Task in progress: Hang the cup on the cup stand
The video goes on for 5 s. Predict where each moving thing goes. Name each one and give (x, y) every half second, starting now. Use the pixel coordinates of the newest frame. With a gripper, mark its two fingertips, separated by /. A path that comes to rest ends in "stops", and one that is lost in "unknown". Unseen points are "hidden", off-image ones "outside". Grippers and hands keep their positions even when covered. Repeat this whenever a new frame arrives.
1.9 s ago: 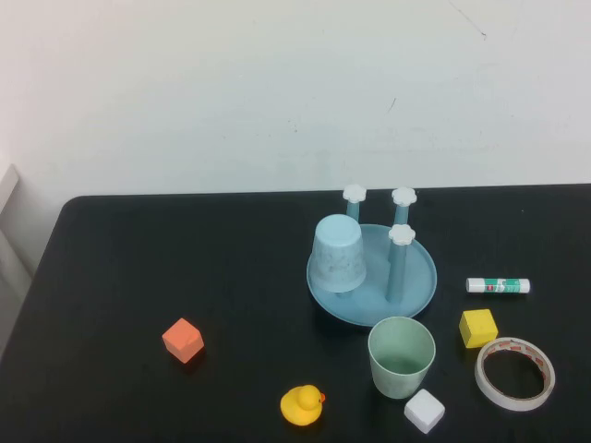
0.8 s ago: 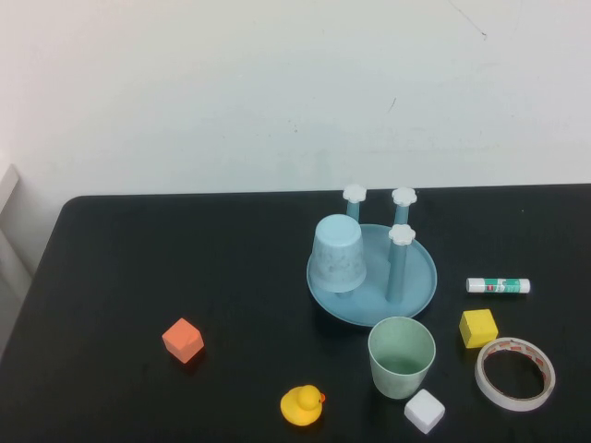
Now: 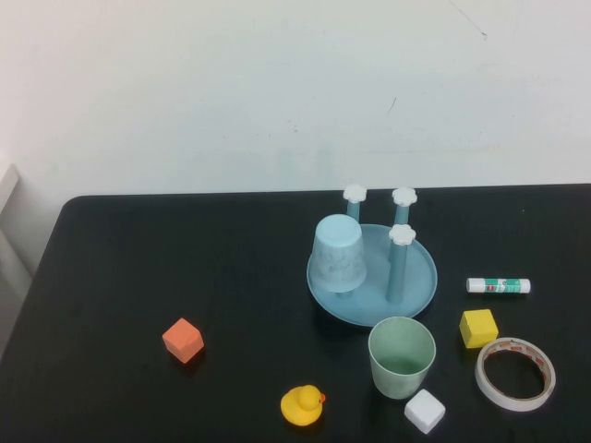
green cup: (402, 357) (402, 357) (402, 357) (402, 357) (401, 347) (397, 295) (392, 243) (328, 230) (174, 273) (38, 311) (12, 349)
robot's right gripper: outside outside outside (527, 334)/(544, 310) (419, 322)/(437, 298) (416, 359)/(429, 344) (415, 301)/(416, 300) (362, 135)/(363, 133) (179, 186)/(180, 182) (21, 244)/(22, 240) outside

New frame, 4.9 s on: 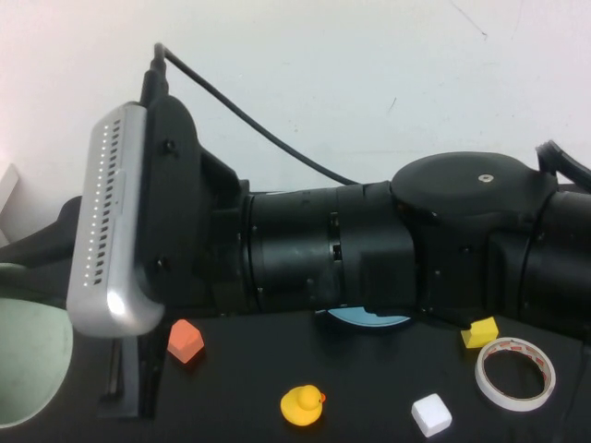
green cup: (13, 346) (9, 360) (8, 367) (15, 410) (18, 401) (60, 341) (138, 248) (213, 166) (253, 157) (294, 148) (326, 142)
robot's left gripper: outside outside outside outside outside outside (109, 109)/(160, 121) (223, 109)/(259, 129) (252, 96)/(283, 114) (330, 107)/(358, 134) (331, 96)/(363, 116)
robot's right gripper: outside outside outside outside (15, 378)/(15, 287) (236, 417)/(226, 371) outside outside outside outside outside

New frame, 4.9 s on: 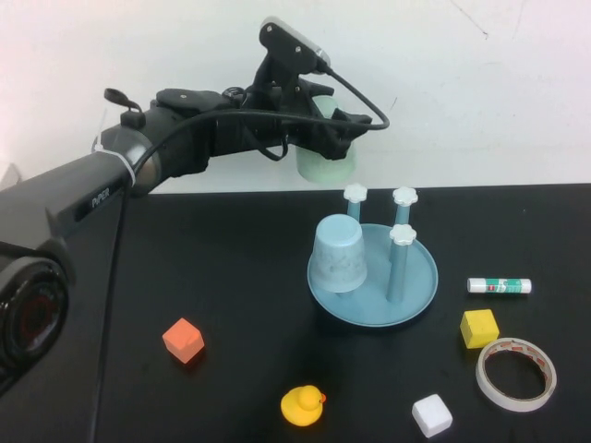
green cup: (326, 140) (325, 147) (324, 153) (330, 151) (336, 151) (337, 168) (338, 172) (338, 176) (332, 173) (321, 164) (311, 156)
robot's left gripper: (335, 99)/(365, 120) (278, 94)/(308, 101) (334, 126)/(359, 141) (350, 124)/(366, 153) (353, 105)/(370, 129) (353, 131)/(369, 151) (352, 141)/(366, 166) (355, 141)/(367, 169) (357, 141)/(368, 173) (357, 141)/(366, 173) (344, 134)/(352, 166)

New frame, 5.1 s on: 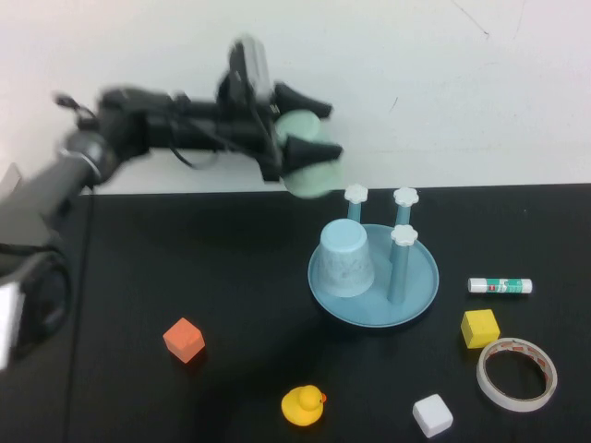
green cup: (308, 154) (234, 81) (186, 62) (198, 98) (216, 131) (223, 119) (233, 127) (243, 135) (266, 170) (292, 201) (287, 235)
blue cup stand with pegs: (372, 264) (372, 264) (372, 264) (372, 264) (372, 264) (366, 266) (335, 279) (305, 292) stops
light blue cup: (345, 258) (344, 258) (344, 258) (344, 258) (344, 258) (337, 261) (301, 274) (265, 287) stops
robot's left gripper: (332, 117)/(340, 149) (271, 41)/(286, 77) (217, 10)/(243, 44) (235, 105)/(260, 128) (244, 93)/(270, 114) (247, 78)/(276, 98) (260, 93)/(286, 110) (265, 97)/(291, 113) (280, 136)/(305, 149) (309, 165)/(333, 185) (296, 182)/(324, 204)
robot's right gripper: outside outside outside (534, 266)/(534, 266) (498, 258)/(498, 258) (451, 226)/(451, 226) (428, 261)/(428, 261) (370, 285)/(370, 285) (423, 236)/(423, 236) (480, 118)/(480, 118) (539, 20)/(539, 20)

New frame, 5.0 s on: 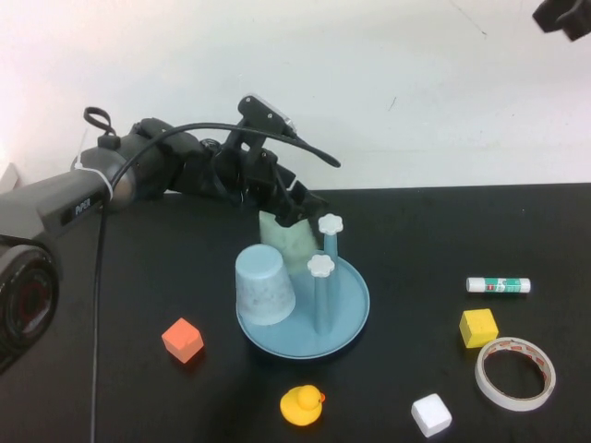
robot's left gripper: (296, 182)/(324, 204) (267, 122)/(280, 132) outside outside outside outside outside outside outside outside outside
robot's right gripper: (539, 20)/(539, 20) outside outside outside outside outside outside outside outside outside outside

